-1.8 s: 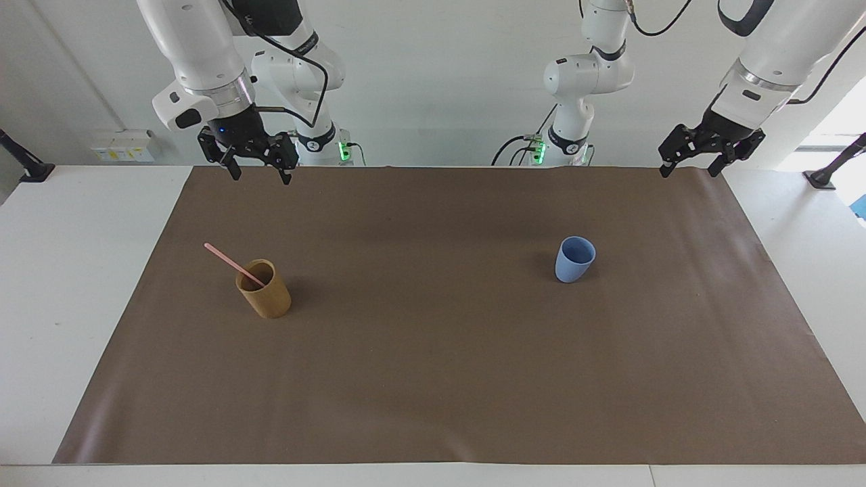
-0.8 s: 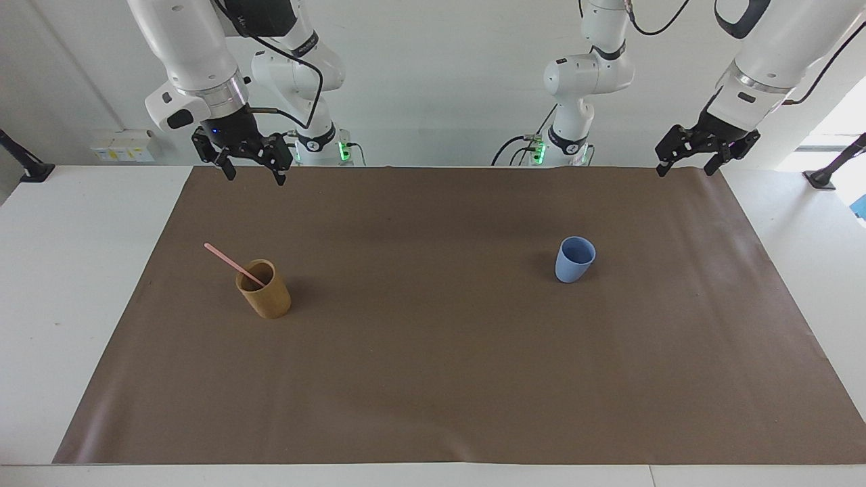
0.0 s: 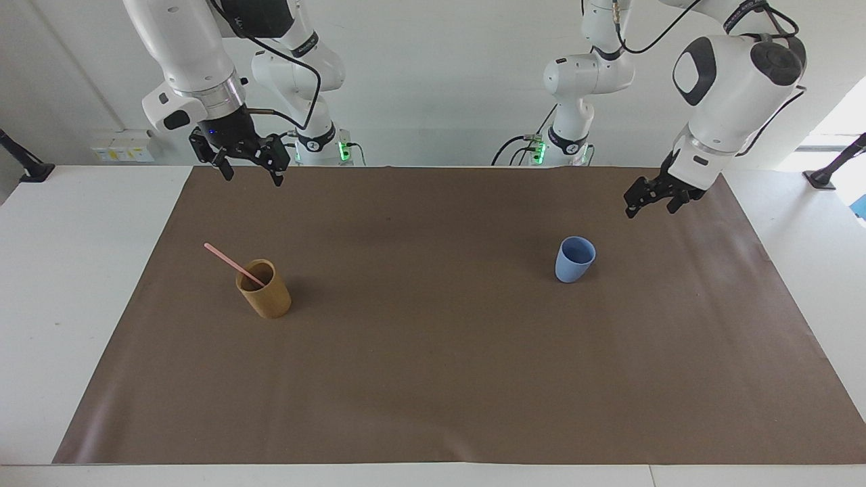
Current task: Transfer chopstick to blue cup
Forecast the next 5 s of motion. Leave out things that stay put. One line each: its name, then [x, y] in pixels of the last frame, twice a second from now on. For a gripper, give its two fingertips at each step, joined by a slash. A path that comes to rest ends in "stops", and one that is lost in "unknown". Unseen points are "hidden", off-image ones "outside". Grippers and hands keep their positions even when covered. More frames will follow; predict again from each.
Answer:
blue cup: [575, 260] [575, 260] [575, 260] [575, 260] [575, 260] [573, 259] [546, 234] [473, 235] [434, 241] [427, 247] [425, 251]
robot's left gripper: [632, 215]/[671, 210] [593, 240]/[627, 234] [572, 254]/[604, 247] [571, 258]/[602, 251] [584, 258]/[589, 257] [590, 253]/[592, 253] [546, 228]/[548, 227] [471, 235]/[473, 235] [443, 238]/[445, 238] [439, 243]/[441, 243] [436, 251]/[438, 250]
robot's right gripper: [232, 177]/[278, 182] [233, 177]/[278, 182] [232, 178]/[278, 183] [230, 179]/[276, 183] [230, 179]/[276, 183] [226, 180]/[272, 184] [203, 199]/[250, 198] [196, 219]/[240, 214] [196, 240]/[235, 228] [203, 247]/[234, 237] [201, 249]/[225, 244]

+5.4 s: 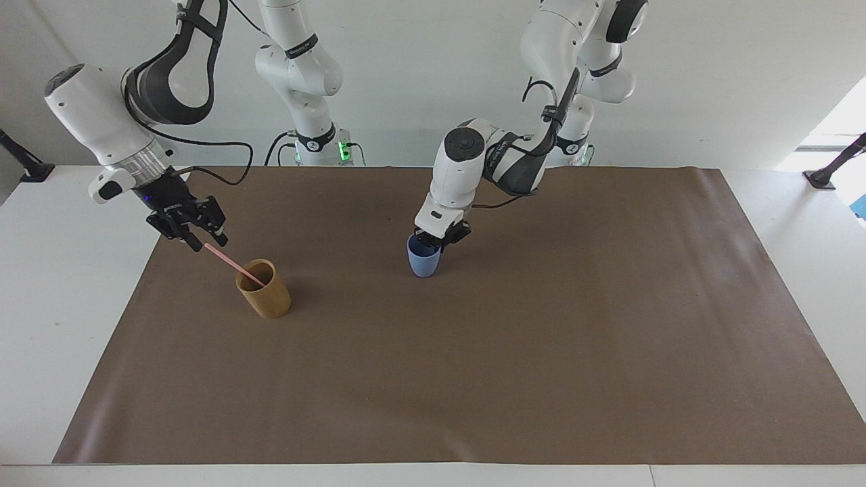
pink chopstick: [240, 268] [241, 271] [240, 266] [244, 251] [272, 233] [313, 225] [364, 215] [404, 210] [417, 214] [418, 222] [419, 226]
robot's left gripper: [430, 253]/[444, 251] [456, 252]/[492, 243] [537, 250]/[575, 240] [613, 237]/[653, 232] [653, 211]/[696, 209] [668, 173]/[715, 171] [672, 158]/[719, 157] [677, 158]/[724, 157] stops
robot's right gripper: [205, 249]/[223, 246] [213, 248]/[216, 248] [210, 247]/[213, 246] [215, 220]/[219, 219] [246, 201]/[251, 201] [310, 188]/[315, 188] [363, 178]/[367, 177] [406, 171]/[410, 171] [408, 186]/[412, 185] [412, 197]/[415, 196] [408, 198]/[418, 196]

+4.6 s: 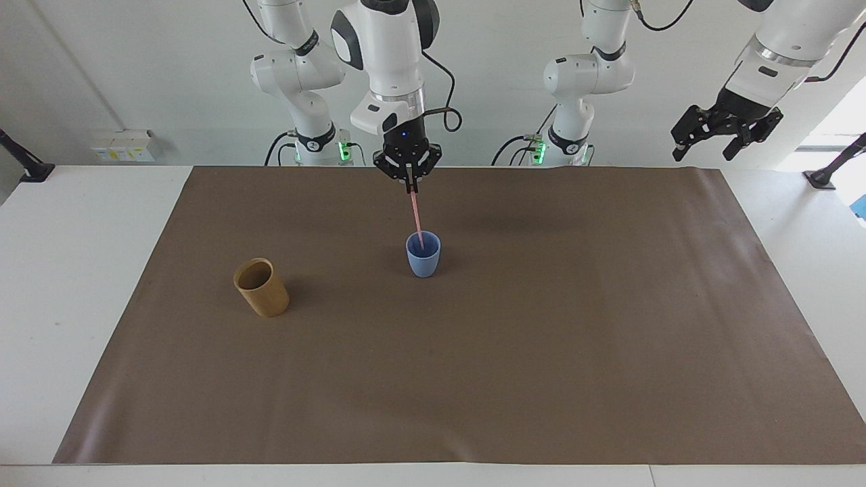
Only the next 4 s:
robot's right gripper: [411, 197]/[415, 196] [407, 198]/[419, 196] [380, 198]/[408, 194] [307, 183]/[355, 182] [297, 179]/[345, 179] [281, 181]/[329, 183] [250, 171]/[298, 174] [241, 175]/[289, 178] [238, 173]/[284, 177]

